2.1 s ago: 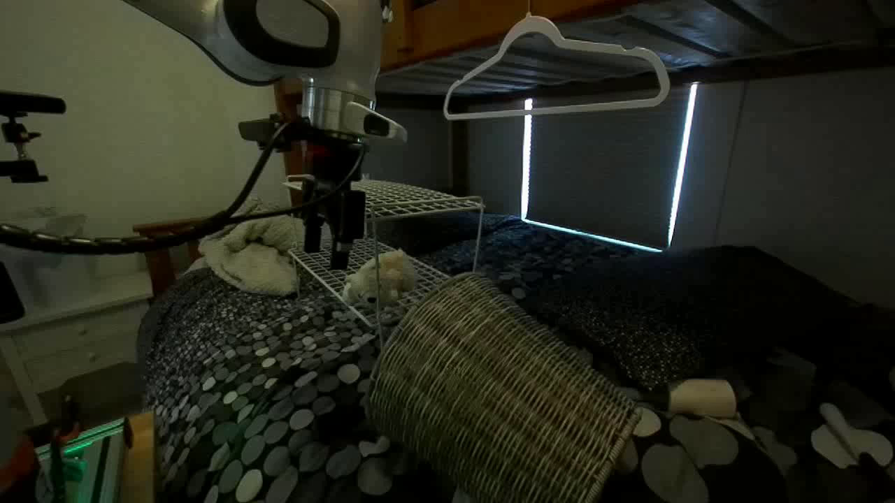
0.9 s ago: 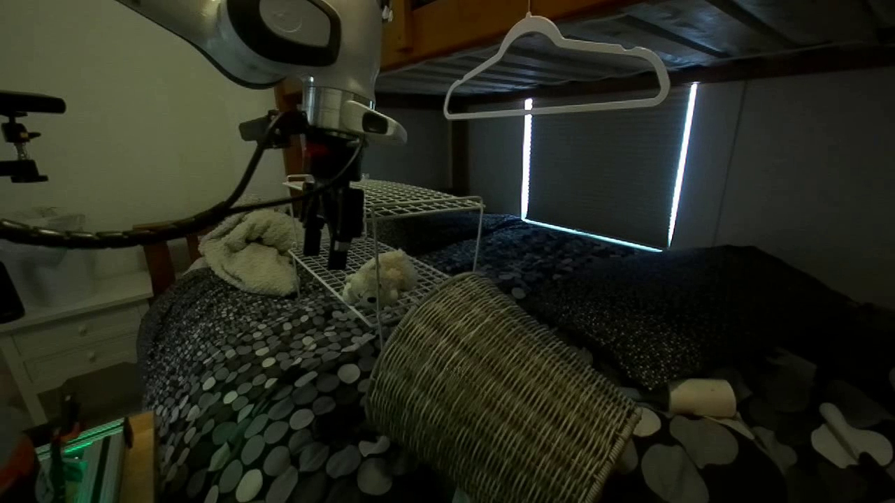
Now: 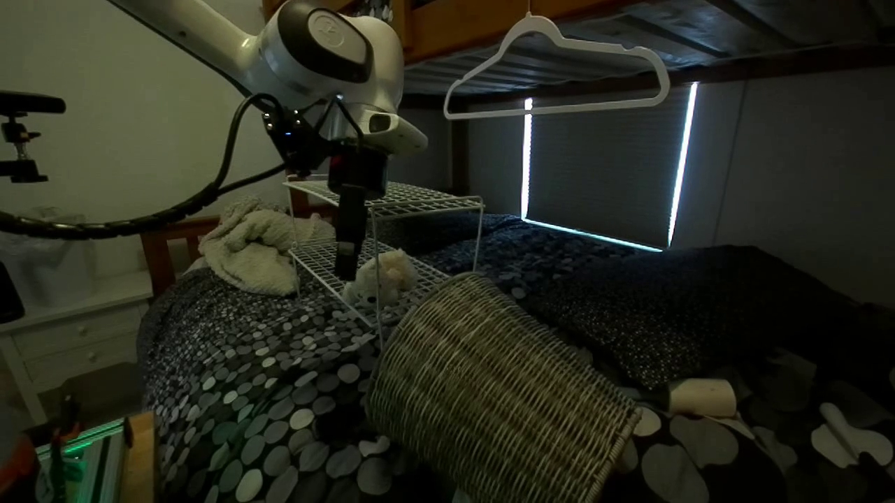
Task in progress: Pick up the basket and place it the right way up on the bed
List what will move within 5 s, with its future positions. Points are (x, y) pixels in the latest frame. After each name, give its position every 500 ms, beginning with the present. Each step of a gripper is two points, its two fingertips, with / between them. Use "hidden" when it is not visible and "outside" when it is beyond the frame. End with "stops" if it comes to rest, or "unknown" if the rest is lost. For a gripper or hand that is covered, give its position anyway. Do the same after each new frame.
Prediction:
woven wicker basket: (495, 393) (495, 393) (495, 393) (497, 394) (500, 399) (495, 408) (485, 418) (479, 421) (474, 425) (543, 446) (592, 456)
gripper: (346, 276)/(348, 281) (402, 272)/(402, 287) (445, 280)/(434, 291) (455, 307)/(445, 313) (456, 324)/(454, 325) (431, 369)/(431, 367) (372, 423)/(377, 417) (363, 424)/(369, 417) (370, 427)/(377, 419) (395, 467)/(405, 456) (428, 479)/(439, 468)

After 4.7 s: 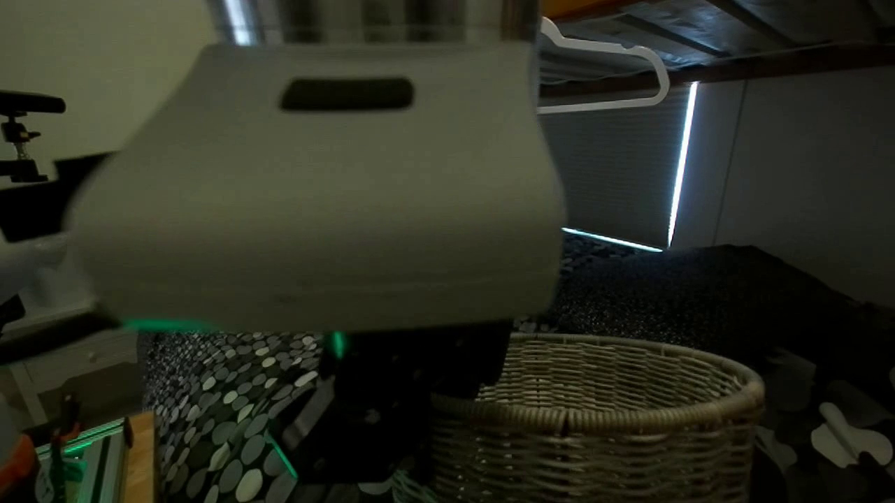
woven wicker basket: (582, 454) (601, 458) (613, 455) (647, 415) (691, 361) (700, 328) (700, 318) (705, 330) (720, 346) (744, 366) (748, 387)
gripper: (416, 474)/(426, 464) (430, 478)/(441, 467) (448, 449)/(458, 439) (473, 392)/(483, 384) (520, 319)/(530, 311) (549, 228)/(556, 222) (575, 223)/(581, 217) (592, 243)/(597, 237) (597, 262)/(602, 257) (638, 294)/(643, 289) (645, 328)/(651, 323)

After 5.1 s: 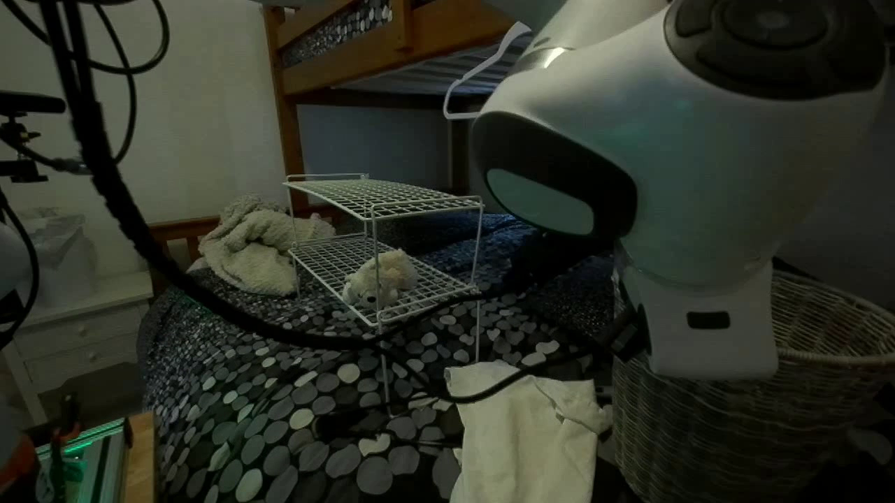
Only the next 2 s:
gripper: (641, 340)/(646, 335) (646, 341)/(674, 308) (624, 325)/(655, 262) (639, 290)/(647, 232) (581, 243)/(580, 211)

